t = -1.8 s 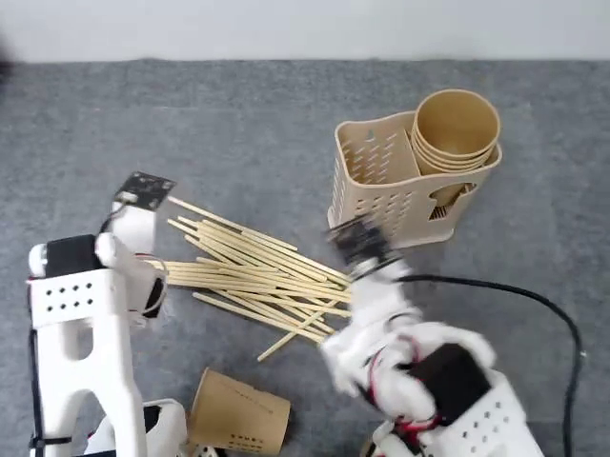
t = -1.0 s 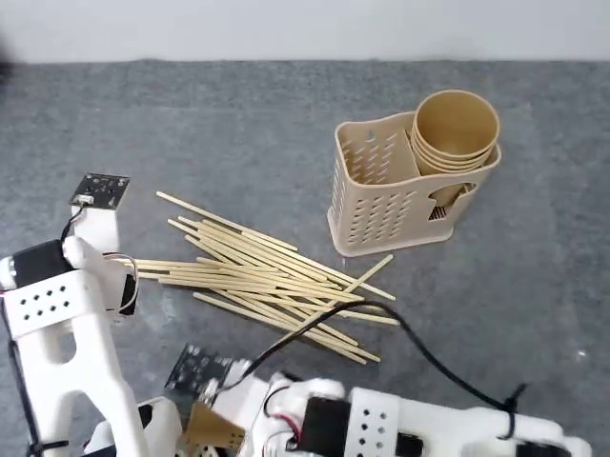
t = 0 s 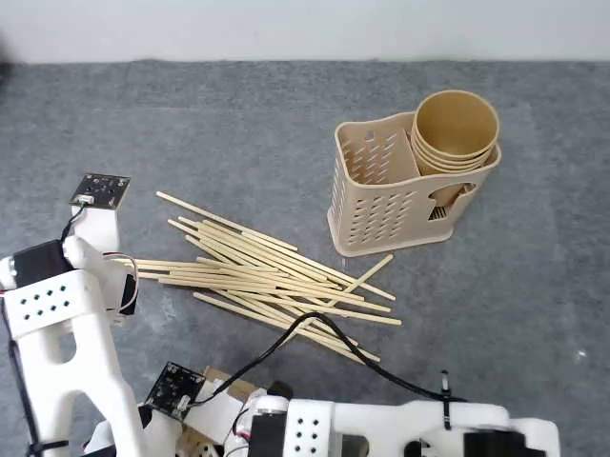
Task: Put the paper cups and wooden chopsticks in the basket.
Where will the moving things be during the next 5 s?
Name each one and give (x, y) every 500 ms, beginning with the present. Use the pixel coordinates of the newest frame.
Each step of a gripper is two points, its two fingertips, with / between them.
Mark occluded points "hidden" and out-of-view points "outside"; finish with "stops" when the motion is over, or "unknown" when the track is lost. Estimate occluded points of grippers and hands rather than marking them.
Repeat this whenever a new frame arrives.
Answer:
brown paper cup: (234, 411) (241, 376) (241, 376) (238, 380) (251, 357) (284, 283) (419, 135) (448, 101) (468, 89) (479, 110) (458, 133)
right gripper: (243, 446)/(274, 385) (246, 414)/(280, 362) (246, 414)/(280, 362) (246, 414)/(278, 365) (254, 387)/(284, 343) (289, 322)/(329, 281) (394, 188)/(453, 173) (414, 137)/(475, 134) (427, 111)/(499, 121) (425, 125)/(524, 145) (430, 135)/(536, 151)

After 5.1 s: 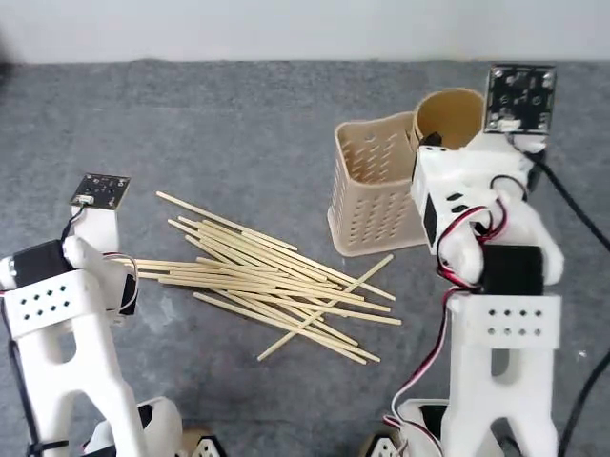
wooden chopstick: (274, 253) (274, 253) (274, 253) (274, 253) (274, 253) (274, 253) (275, 243) (277, 225) (278, 207) (362, 141) (456, 33)
wooden chopstick: (267, 255) (267, 255) (267, 255) (267, 255) (267, 255) (267, 255) (269, 245) (272, 227) (276, 209) (362, 141) (456, 33)
wooden chopstick: (326, 308) (326, 308) (326, 308) (326, 308) (326, 308) (326, 308) (327, 314) (328, 324) (329, 335) (339, 348) (337, 346)
wooden chopstick: (193, 280) (193, 280) (193, 280) (193, 280) (193, 280) (193, 280) (195, 312) (198, 365) (201, 419) (202, 429) (202, 429)
wooden chopstick: (196, 265) (196, 265) (196, 265) (196, 265) (196, 265) (196, 265) (202, 299) (213, 356) (223, 413) (225, 425) (225, 425)
pile of wooden chopsticks: (272, 278) (272, 278) (272, 278) (272, 278) (272, 278) (272, 278) (269, 277) (265, 274) (260, 272) stops
left gripper: (122, 288)/(111, 289) (122, 288)/(111, 289) (113, 306)/(102, 308) (105, 325)/(93, 327) (102, 330)/(91, 332) stops
right gripper: (431, 136)/(539, 152) (438, 186)/(529, 195) (394, 233)/(466, 225) (350, 281)/(403, 256) (309, 285)/(353, 257) (269, 279)/(307, 252) (260, 263)/(289, 240) (271, 241)/(292, 224) (282, 220)/(295, 208) (345, 101)/(365, 95) (456, 5)/(473, 5)

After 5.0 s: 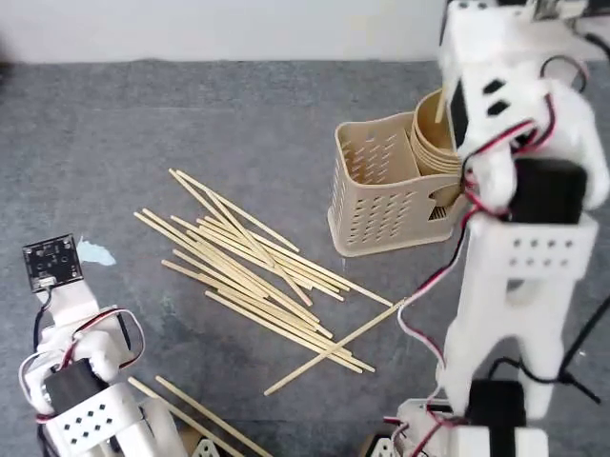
wooden chopstick: (456, 33) (467, 65) (458, 86) (457, 94) (427, 104) (419, 107) (419, 107) (419, 107) (433, 83) (441, 67) (424, 119)
wooden chopstick: (456, 33) (470, 61) (460, 83) (458, 94) hidden (453, 109) (441, 109) (425, 109) (436, 83) (445, 67) hidden
right gripper: (456, 5)/(473, 5) (471, 15)/(490, 17) (458, 49)/(476, 51) (451, 73)/(471, 77) (425, 83)/(462, 83) (419, 76)/(450, 75) (418, 87)/(444, 87) (416, 103)/(439, 103) (428, 73)/(444, 73) (437, 32)/(453, 32) (417, 5)/(448, 3)

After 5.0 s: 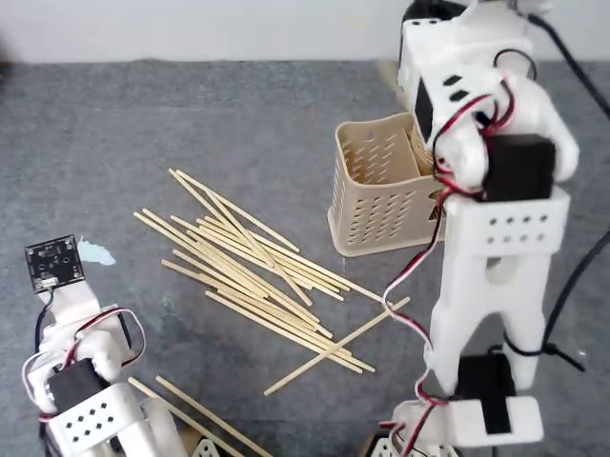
wooden chopstick: (424, 119) (416, 116) (415, 112) (416, 89) (421, 48) (418, 27) (409, 59) (379, 167) (367, 205) stops
right gripper: (417, 5)/(448, 3) (402, 11)/(431, 10) (386, 84)/(411, 79) (396, 54)/(413, 50) (407, 4)/(428, 0) (413, 3)/(433, 0) (405, 23)/(425, 21) (404, 13)/(444, 8) (433, 55)/(467, 57) (427, 59)/(457, 61) (416, 40)/(446, 40)

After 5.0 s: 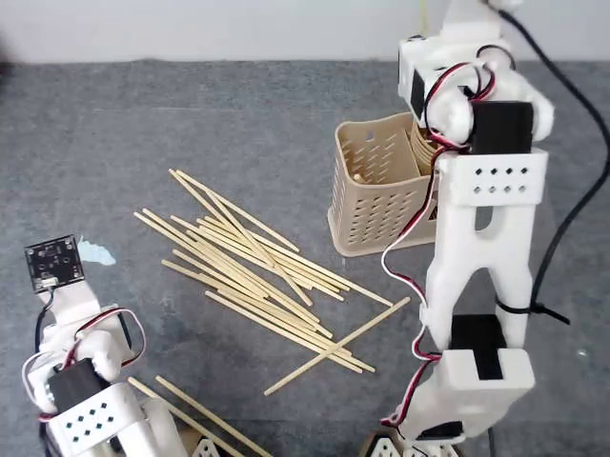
wooden chopstick: (431, 90) (429, 86) (439, 67) (441, 28) (417, 60) (388, 112) (359, 164) stops
right gripper: (416, 40)/(446, 40) (422, 56)/(441, 56) (435, 32)/(453, 32) (427, 6)/(453, 5) (411, 44)/(442, 40) (395, 96)/(428, 90) (379, 148)/(415, 140) (305, 252)/(339, 231) (298, 303)/(331, 276) (290, 330)/(323, 298) (283, 321)/(317, 287)

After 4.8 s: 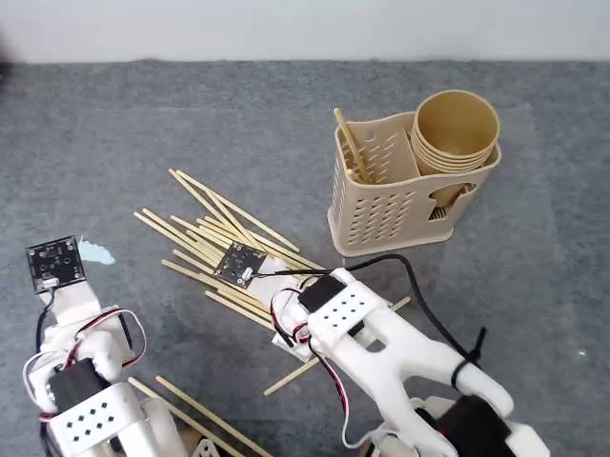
wooden chopstick: (337, 346) (340, 342) (350, 338) (366, 333) (372, 327) (377, 331) (409, 372) (425, 393) stops
pile of wooden chopsticks: (259, 271) (259, 270) (263, 265) (268, 261) (264, 259) (263, 258) (264, 259) (266, 248) (269, 234) (271, 229) (270, 229)
right gripper: (284, 326)/(319, 290) (282, 314)/(313, 283) (288, 303)/(315, 276) (291, 294)/(314, 271) (273, 284)/(294, 262) (268, 273)/(284, 256) (273, 270)/(287, 256) (277, 257)/(291, 243) (284, 238)/(299, 225) (284, 212)/(301, 199) (280, 185)/(299, 171)

